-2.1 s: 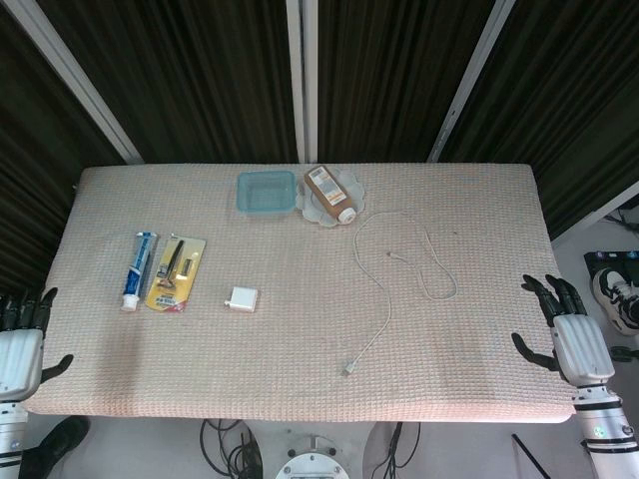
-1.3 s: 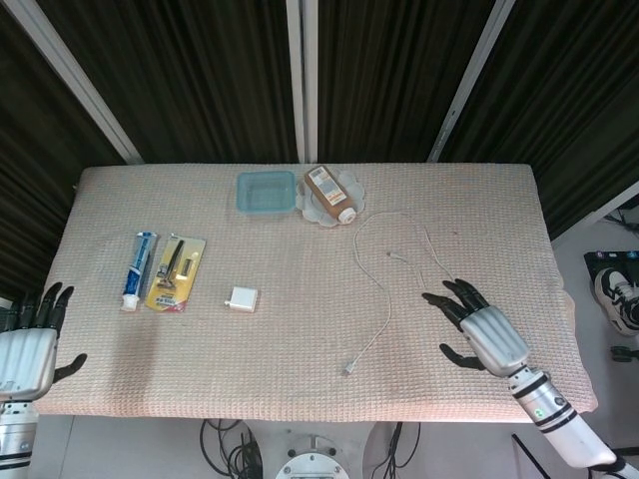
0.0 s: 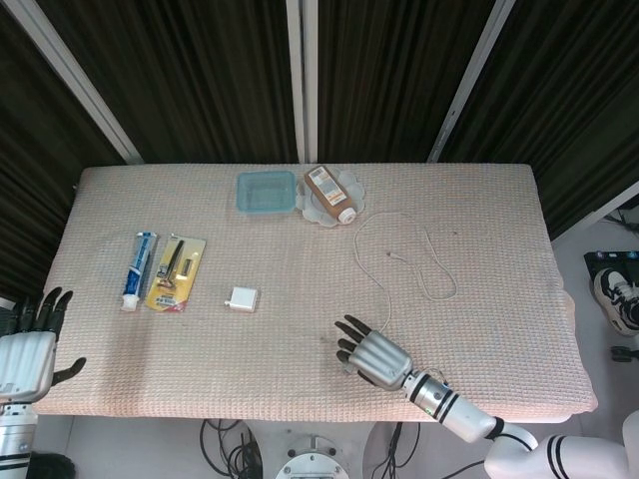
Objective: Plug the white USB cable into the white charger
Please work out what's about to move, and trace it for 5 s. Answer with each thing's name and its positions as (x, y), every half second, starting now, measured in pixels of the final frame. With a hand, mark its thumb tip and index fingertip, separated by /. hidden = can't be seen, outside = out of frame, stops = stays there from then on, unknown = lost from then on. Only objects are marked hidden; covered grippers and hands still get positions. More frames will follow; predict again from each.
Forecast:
white USB cable: (397, 276) (397, 276) (397, 276) (401, 270) (408, 261) (413, 258) (415, 257) (415, 257) (414, 257) (405, 257) (391, 254)
white charger: (243, 299) (243, 299) (243, 299) (243, 299) (243, 299) (243, 299) (243, 299) (243, 299) (242, 298) (231, 287) (240, 279)
left robot hand: (84, 359)/(71, 291) (84, 359)/(71, 292) (82, 360)/(70, 292) (91, 354)/(85, 287) (147, 336)/(159, 274) (198, 322)/(217, 273) (229, 315)/(244, 281) (236, 315)/(249, 284) (237, 310)/(246, 283) (228, 302)/(232, 272) (238, 294)/(240, 264)
right robot hand: (356, 369)/(338, 355) (355, 369)/(338, 356) (354, 368)/(342, 359) (367, 350)/(356, 341) (394, 318)/(386, 307) (414, 302)/(407, 291) (425, 301)/(419, 290) (428, 302)/(422, 292) (423, 302)/(417, 292) (373, 297)/(368, 287) (321, 283)/(316, 273)

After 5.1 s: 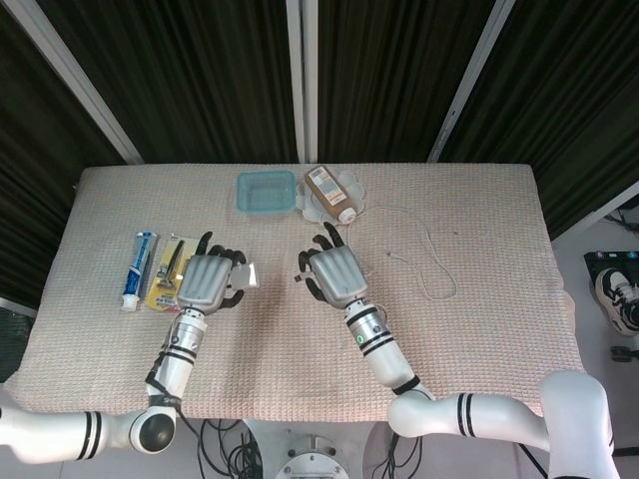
white charger: (243, 276) (260, 269) (265, 267) (266, 267) (267, 267) (268, 267) (268, 268) (267, 266) (267, 266) (263, 269) (260, 271)
left robot hand: (241, 292)/(243, 261) (258, 285)/(259, 253) (264, 283)/(265, 251) (265, 284)/(267, 251) (266, 284)/(268, 251) (266, 283)/(269, 250) (266, 283)/(269, 251) (265, 281)/(266, 250) (265, 281)/(267, 250) (261, 284)/(264, 252) (258, 286)/(259, 254)
right robot hand: (308, 279)/(303, 269) (300, 268)/(296, 259) (296, 267)/(291, 258) (294, 268)/(289, 259) (292, 269)/(287, 260) (290, 270)/(286, 261) (290, 272)/(286, 263) (295, 274)/(290, 255) (296, 271)/(292, 261) (304, 275)/(298, 250) (315, 280)/(305, 233)

